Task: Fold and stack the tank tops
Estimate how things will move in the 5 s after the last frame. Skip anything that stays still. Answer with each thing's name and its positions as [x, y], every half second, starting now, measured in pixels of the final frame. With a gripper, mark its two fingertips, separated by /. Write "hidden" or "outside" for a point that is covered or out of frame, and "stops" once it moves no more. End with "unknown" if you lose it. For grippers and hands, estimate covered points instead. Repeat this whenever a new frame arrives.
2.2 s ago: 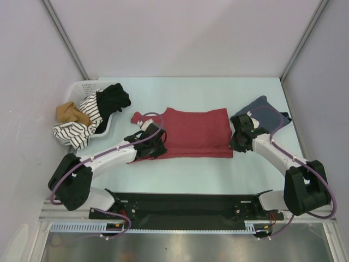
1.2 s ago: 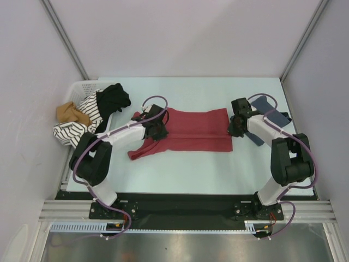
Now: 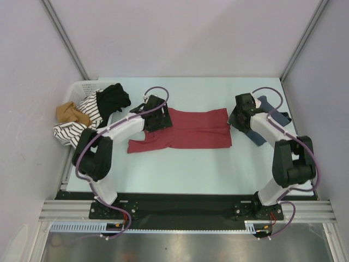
red tank top: [187, 130] [187, 130] [187, 130] [187, 130] [188, 133] [189, 134] [188, 136] [185, 143] [184, 151] stops
robot's left gripper: [156, 129]/[170, 125] [156, 148]/[171, 146] [156, 152]/[171, 149] [151, 151]/[165, 148] [140, 149]/[154, 145] [128, 152]/[137, 147] [135, 149]/[135, 149] [125, 154]/[125, 154] [115, 169]/[126, 157] [123, 139]/[138, 130] [157, 118]/[168, 115]
robot's right gripper: [231, 124]/[240, 129] [228, 141]/[238, 146] [225, 146]/[233, 149] [230, 145]/[230, 145] [235, 155]/[235, 155] [235, 156]/[235, 156] [234, 157]/[234, 157] [228, 166]/[228, 166] [228, 175]/[236, 179] [224, 147]/[237, 152] [227, 131]/[234, 133]

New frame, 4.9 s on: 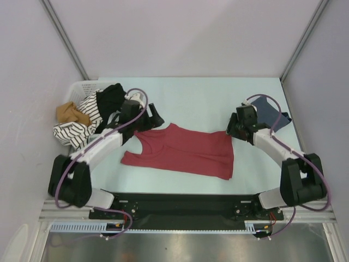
red tank top: [184, 151] [184, 151] [184, 151] [184, 151] [184, 151] [185, 152] [185, 155] [184, 157] stops
robot's left gripper: [150, 125]/[163, 121] [165, 122]/[175, 120] [171, 123]/[177, 122] [173, 123]/[173, 123] [172, 124]/[172, 124] [170, 129]/[170, 129] [167, 130]/[167, 130] [165, 138]/[165, 138] [164, 142]/[164, 142] [161, 158]/[161, 158] [154, 159]/[163, 158]
robot's right gripper: [227, 132]/[236, 135] [226, 131]/[232, 133] [228, 130]/[234, 132] [232, 130]/[232, 130] [233, 130]/[233, 130] [234, 132]/[234, 132] [234, 139]/[234, 139] [232, 147]/[232, 147] [234, 154]/[234, 154] [232, 169]/[232, 169] [231, 168]/[236, 171]

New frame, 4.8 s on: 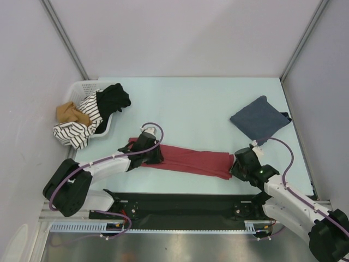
red tank top: [183, 159] [183, 159] [183, 159] [183, 159] [183, 159] [184, 156] [183, 149] [181, 134] [181, 130] stops
robot's left gripper: [158, 159]/[163, 159] [146, 154]/[161, 152] [137, 171]/[152, 163] [129, 168]/[142, 156] [130, 154]/[142, 142] [137, 136]/[144, 130] [164, 114]/[166, 114] [187, 96]/[188, 95] [175, 90]/[185, 82] [164, 76]/[178, 69] [153, 135]/[169, 133]
robot's right gripper: [230, 169]/[235, 172] [227, 159]/[238, 164] [229, 149]/[240, 153] [222, 151]/[236, 156] [218, 152]/[234, 158] [215, 156]/[231, 161] [197, 170]/[213, 172] [171, 174]/[187, 174] [171, 181]/[187, 181] [192, 157]/[207, 160] [189, 161]/[201, 162]

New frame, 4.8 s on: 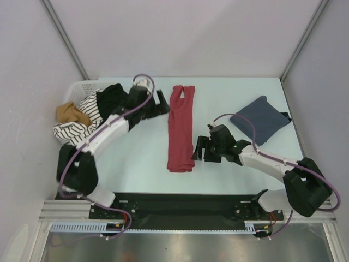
red tank top: [181, 130] [181, 130] [182, 135] [182, 135] [182, 135] [182, 135] [182, 135] [182, 135] [183, 126] [183, 120] [183, 117]
robot's left gripper: [154, 113]/[170, 109] [148, 157]/[164, 155] [151, 169]/[167, 168] [161, 173]/[174, 171] [170, 170]/[176, 169] [172, 171]/[178, 170] [170, 173]/[177, 172] [172, 174]/[172, 174] [170, 155]/[170, 155] [169, 127]/[169, 127] [172, 117]/[172, 117]
robot's right gripper: [192, 158]/[204, 160] [189, 162]/[195, 163] [194, 173]/[194, 173] [191, 173]/[200, 174] [191, 174]/[192, 175] [193, 175]/[193, 175] [193, 175]/[193, 175] [194, 175]/[194, 175] [192, 152]/[192, 152] [191, 127]/[191, 127] [192, 118]/[192, 118]

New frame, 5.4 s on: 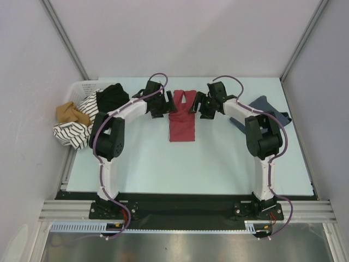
red tank top: [183, 117] [183, 117] [183, 117] [183, 117] [183, 117] [185, 123] [188, 146] stops
robot's left gripper: [164, 116]/[177, 111] [168, 125]/[176, 123] [176, 129]/[181, 127] [165, 137]/[177, 134] [170, 140]/[175, 139] [173, 148]/[173, 148] [173, 171]/[173, 171] stops
robot's right gripper: [189, 113]/[200, 117] [194, 127]/[196, 128] [190, 136]/[190, 136] [190, 136]/[196, 138] [191, 140]/[195, 140] [195, 149]/[195, 149] [200, 172]/[204, 171] [187, 159]/[187, 159] [179, 154]/[179, 154] [181, 133]/[181, 133] [188, 138]/[195, 138]

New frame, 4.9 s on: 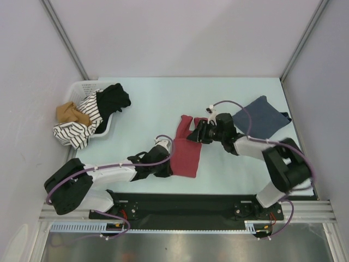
robot's left gripper: [172, 173]/[172, 173] [176, 178]/[176, 178] [176, 178]/[176, 178] [176, 178]/[176, 178] [177, 178]/[177, 178] [176, 175]/[177, 176] [173, 176]/[175, 176] [168, 180]/[174, 181] [173, 178]/[175, 178] [173, 178]/[173, 178] [175, 165]/[175, 165]
robot's right gripper: [187, 138]/[192, 138] [197, 136]/[211, 138] [183, 133]/[199, 132] [178, 128]/[188, 127] [177, 122]/[180, 122] [176, 116]/[187, 116] [188, 123]/[201, 123] [200, 173]/[208, 172] [195, 176]/[200, 175] [197, 175]/[197, 175] [196, 160]/[196, 160]

